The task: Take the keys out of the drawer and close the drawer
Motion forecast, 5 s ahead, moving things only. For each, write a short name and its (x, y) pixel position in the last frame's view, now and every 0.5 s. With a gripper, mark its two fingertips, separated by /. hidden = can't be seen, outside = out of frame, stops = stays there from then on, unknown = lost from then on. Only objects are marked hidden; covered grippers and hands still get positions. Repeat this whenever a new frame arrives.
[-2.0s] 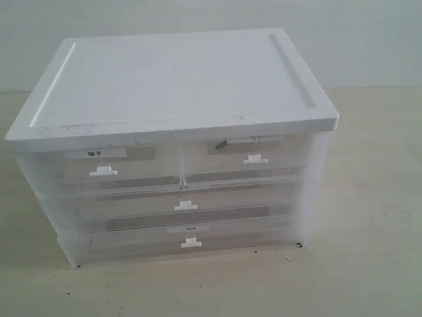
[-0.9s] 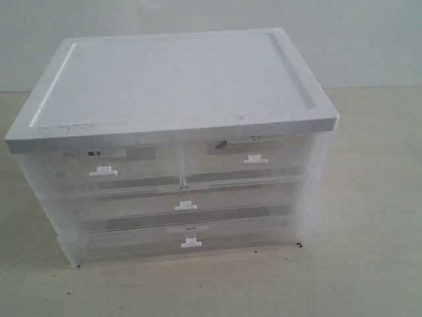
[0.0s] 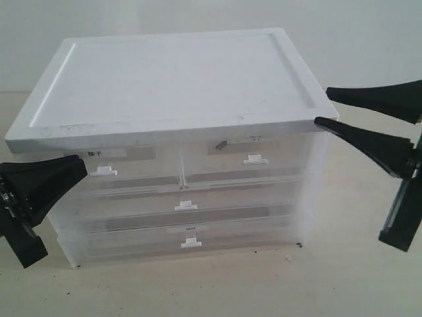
small clear plastic drawer: (249, 151) (249, 151) (249, 151) (250, 148) (251, 145) (251, 141) (257, 153) (260, 158) stops
robot's right gripper: (316, 121)/(326, 96) (265, 195)/(266, 172) (253, 186)/(254, 167) (231, 191)/(232, 170) (266, 173)/(268, 155) (264, 154)/(264, 153) (268, 172)/(268, 172) (281, 209)/(281, 209) (295, 140)/(299, 133) outside (355, 30)/(367, 21)

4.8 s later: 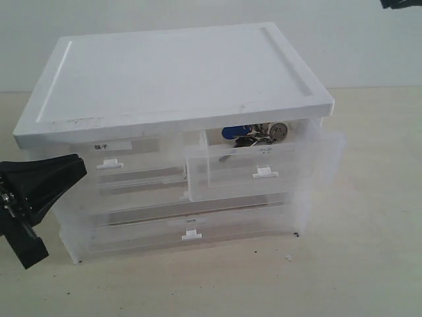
small clear plastic drawer: (260, 158) (260, 158) (259, 155) (257, 155) (249, 159) (240, 164) (237, 169) (236, 170) (235, 172) (235, 181) (229, 190)
bunch of keys with blue fob: (254, 136) (254, 136) (253, 134) (252, 134) (245, 139) (237, 148) (236, 154) (236, 155) (236, 157) (235, 165) (230, 173)
plastic drawer cabinet with white top: (176, 138) (176, 138) (176, 138) (174, 136) (168, 132) (162, 133) stops
robot's left gripper: (83, 163)/(85, 165) (84, 165)/(86, 166) (87, 168)/(89, 170) (81, 152)/(83, 153) (68, 133)/(70, 134) (65, 132)/(67, 133) stops
robot's right gripper: outside (263, 79)/(268, 49) (255, 175)/(247, 144) (253, 167)/(252, 165) (238, 173)/(237, 172) (225, 189)/(224, 188) (221, 210)/(220, 181) (233, 182)/(232, 152) (274, 213)/(266, 182) (270, 214)/(269, 210) (262, 226)/(253, 189)

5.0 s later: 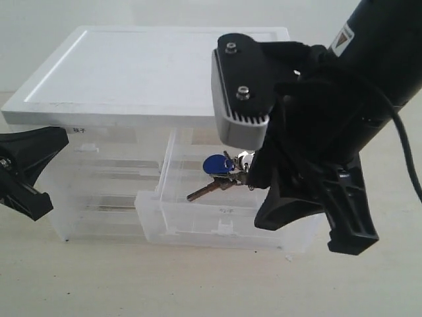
small clear plastic drawer: (229, 190) (229, 190) (235, 184) (239, 181) stops
bunch of keys with blue fob: (230, 173) (230, 173) (234, 170) (233, 170) (228, 182) (228, 184) (233, 183) (243, 181) (247, 180) (245, 181) (242, 183)
robot's left gripper: (65, 133)/(67, 134) (66, 133)/(68, 134) (66, 133)/(68, 134) (66, 132)/(68, 133) (67, 131)/(69, 133) (69, 133)/(71, 134) (72, 131)/(74, 132) (74, 131)/(76, 133) (75, 132)/(77, 134) (76, 132)/(78, 133) (80, 134)/(82, 135)
robot's right gripper: (262, 226)/(253, 189) (229, 172)/(244, 141) (220, 195)/(239, 156) (229, 177)/(234, 166) (219, 185)/(219, 184) (231, 203)/(233, 159) (224, 209)/(225, 173) (219, 187)/(219, 181) (228, 154)/(228, 154) (227, 183)/(232, 148) (233, 201)/(238, 159)

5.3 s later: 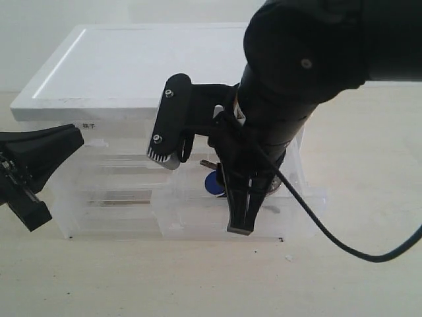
bunch of keys with blue fob: (241, 183) (233, 171) (234, 169) (247, 195) (247, 198) (247, 198) (249, 195) (249, 195) (250, 190) (246, 168) (229, 166)
robot's right gripper: (233, 195)/(237, 164) (216, 156)/(217, 154) (219, 124)/(219, 123) (194, 110)/(194, 110) (230, 172)/(242, 134) (221, 189)/(234, 154) (212, 187)/(232, 145) (220, 202)/(238, 161) (232, 182)/(234, 176) (222, 156)/(222, 155) (194, 132)/(194, 131)

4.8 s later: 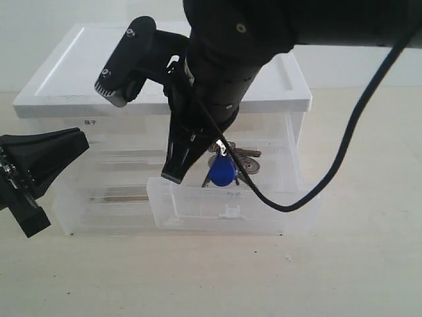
small clear plastic drawer: (235, 178) (236, 179) (237, 179) (237, 178) (237, 178) (237, 178) (237, 178) (237, 178) (237, 178) (245, 178) (251, 179)
bunch of keys with blue fob: (230, 163) (226, 171) (229, 170) (237, 154) (220, 128) (188, 104) (115, 114) (124, 155) (133, 180) (143, 166) (149, 167)
robot's left gripper: (86, 138)/(88, 139) (87, 139)/(88, 140) (88, 141)/(90, 142) (89, 141)/(90, 143) (89, 142)/(91, 144) (73, 135)/(75, 138) outside outside stops
robot's right gripper: (192, 133)/(193, 132) (207, 176)/(226, 133) (212, 187)/(222, 161) (218, 153)/(219, 152) (213, 115)/(213, 114) (167, 73)/(168, 72) (95, 71)/(96, 70) (92, 134)/(93, 133) (106, 168)/(106, 167) (116, 141)/(117, 141) (129, 134)/(129, 133)

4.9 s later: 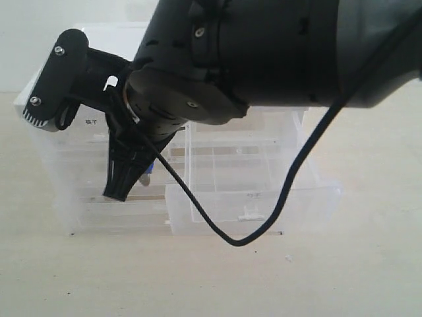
small clear plastic drawer: (251, 179) (251, 180) (251, 180) (251, 180) (251, 180) (251, 180) (251, 180) (246, 178) (242, 176) stops
bunch of keys with blue fob: (150, 155) (143, 213) (137, 270) (131, 296) stops
robot's left gripper: outside outside outside outside (51, 198)/(53, 199) (88, 235)/(89, 235) (95, 217)/(97, 217) (99, 191)/(101, 192) (111, 223)/(113, 224) (127, 210)/(129, 211) (135, 199)/(136, 200)
robot's right gripper: (129, 133)/(130, 133) (125, 146)/(125, 145) (120, 157)/(124, 149) (113, 138)/(117, 131) (113, 60)/(114, 60) (115, 42)/(116, 42) (114, 40)/(115, 40) (114, 40)/(115, 40) (209, 28)/(209, 27) (197, 38)/(198, 38) (196, 51)/(196, 51)

